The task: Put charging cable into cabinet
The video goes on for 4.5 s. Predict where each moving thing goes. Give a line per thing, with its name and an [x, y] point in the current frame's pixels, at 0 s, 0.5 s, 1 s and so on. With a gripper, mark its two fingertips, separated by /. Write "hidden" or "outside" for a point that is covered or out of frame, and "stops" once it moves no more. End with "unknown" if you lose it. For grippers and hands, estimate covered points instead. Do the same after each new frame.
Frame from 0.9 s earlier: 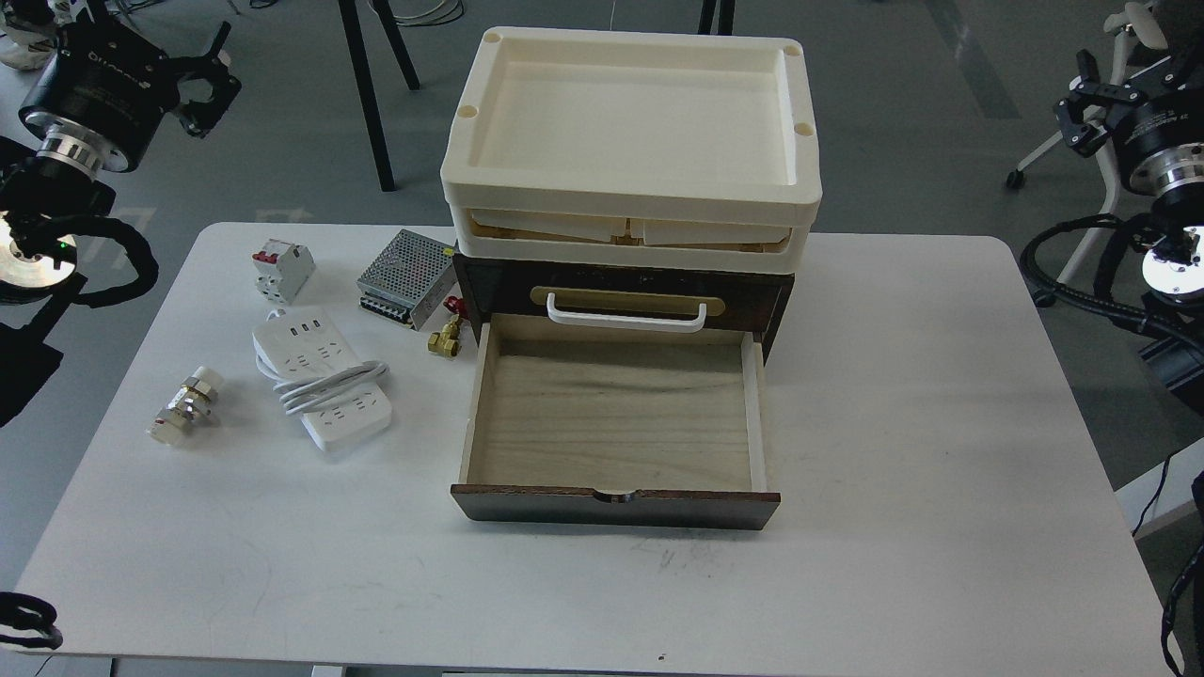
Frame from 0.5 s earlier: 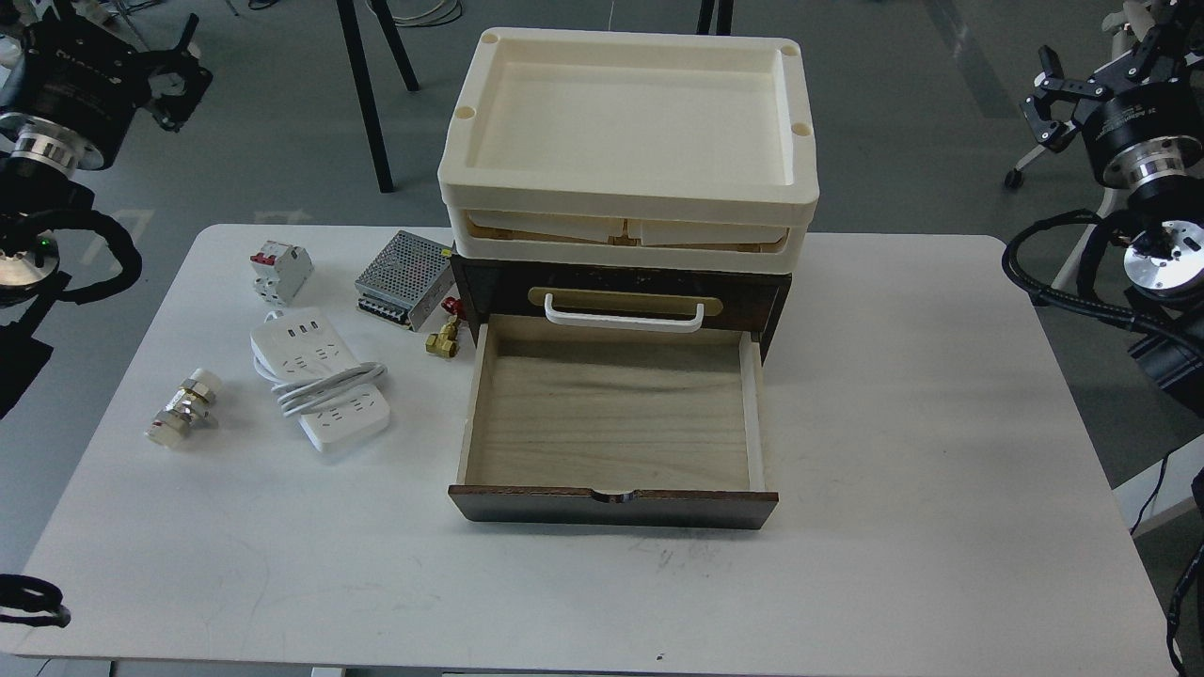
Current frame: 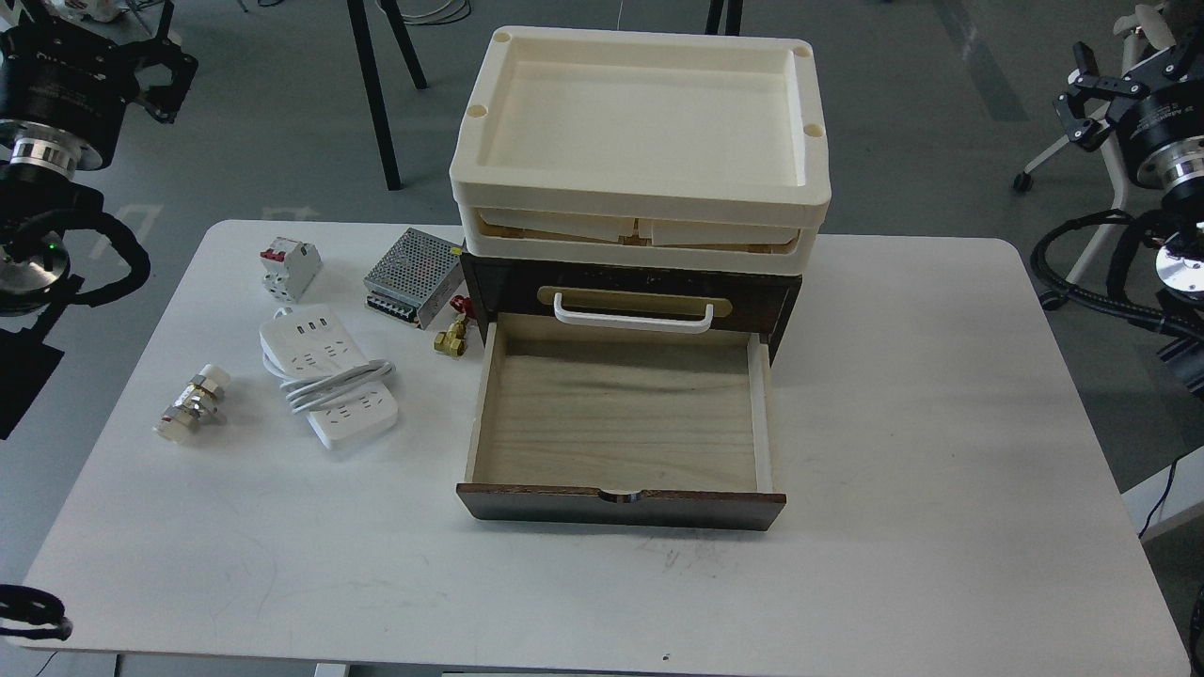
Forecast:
white power strip with coiled cable: [324, 380] [324, 380] [324, 380] [324, 380] [333, 380] [321, 369] [406, 360] [550, 384] [576, 391] [569, 418]
left gripper: [169, 4]/[38, 0] [359, 71]/[331, 51] [395, 328]/[353, 281] [392, 391]/[345, 348] [388, 387]/[362, 361] [361, 365]/[351, 350] [419, 325]/[410, 311] [552, 333]/[544, 322] [585, 345]/[578, 336] [578, 373]/[571, 365]

